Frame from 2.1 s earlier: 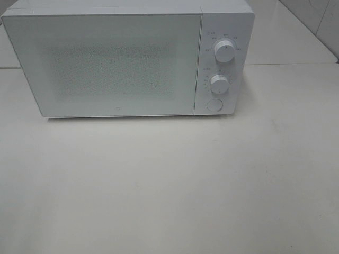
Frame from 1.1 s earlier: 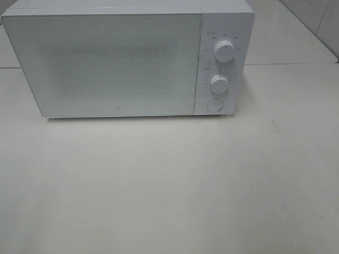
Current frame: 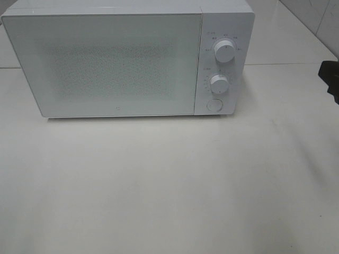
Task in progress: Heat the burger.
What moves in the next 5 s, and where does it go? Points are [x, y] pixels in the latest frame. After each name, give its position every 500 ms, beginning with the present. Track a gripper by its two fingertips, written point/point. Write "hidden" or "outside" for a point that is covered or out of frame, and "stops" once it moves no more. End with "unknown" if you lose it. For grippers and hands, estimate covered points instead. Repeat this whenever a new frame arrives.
black robot gripper: outside [303, 66]/[307, 66] [278, 83]/[281, 83] [252, 100]/[256, 100] [227, 117]/[230, 117] [239, 116]/[241, 119] [238, 115]/[239, 117] [237, 113]/[237, 116] [218, 113]/[218, 116] [212, 105]/[212, 108] [210, 104]/[210, 108]

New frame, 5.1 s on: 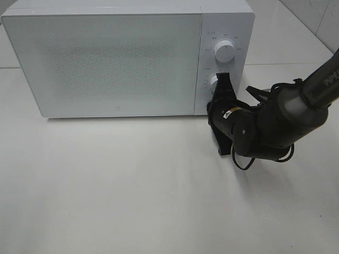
white microwave door: [108, 66] [108, 66] [106, 72] [90, 91] [57, 115] [32, 127] stops
black robot gripper: [209, 104]/[209, 108] [211, 102]/[211, 106] [211, 102]/[211, 106] [210, 102]/[210, 106] [210, 102]/[210, 105] [210, 103]/[210, 107] [204, 122]/[206, 125] [205, 142]/[209, 144] [218, 166]/[224, 170] [228, 139]/[238, 143] [215, 114]/[233, 108]

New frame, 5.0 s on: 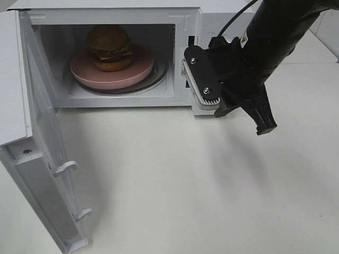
pink plate: [112, 67] [112, 67] [112, 67] [112, 67] [112, 67] [112, 67] [115, 69] [118, 70] [123, 71] [130, 70] [127, 73]
burger: [110, 48] [110, 48] [110, 48] [110, 48] [110, 48] [110, 48] [114, 48] [118, 48] [124, 49] [131, 50] [128, 50]
black robot gripper: [215, 114]/[233, 108] [186, 85]/[198, 94] [171, 87]/[174, 104] [155, 86]/[157, 104] [140, 84]/[142, 102] [127, 82]/[130, 100] [126, 83]/[128, 98] [125, 84]/[127, 96] [128, 84]/[129, 94] [135, 85]/[136, 93] [135, 92]/[136, 99]

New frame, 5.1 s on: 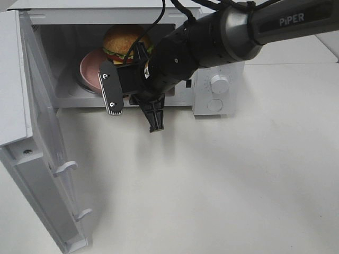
pink plate: [126, 73] [140, 83] [153, 94] [169, 97] [186, 94] [216, 99] [254, 109] [292, 120] [317, 117] [338, 111] hidden
burger: [127, 50] [140, 59] [153, 67] [171, 67] [192, 60] [223, 62] [259, 71] [295, 80] hidden hidden hidden
black robot gripper: [135, 94]/[136, 101] [155, 107]/[155, 114] [175, 120]/[175, 127] [195, 128]/[196, 135] [210, 132]/[213, 142] [239, 140]/[243, 153] [279, 152]/[283, 166] [319, 164]/[323, 179] outside outside outside

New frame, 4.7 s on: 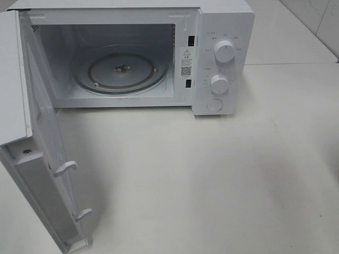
black robot gripper: outside outside outside [338, 183]/[338, 192] [338, 190]/[338, 198] [338, 195]/[337, 204] [335, 200]/[333, 208] [333, 204]/[330, 213] [328, 196]/[319, 214] [321, 180]/[307, 209] [317, 173]/[328, 211]

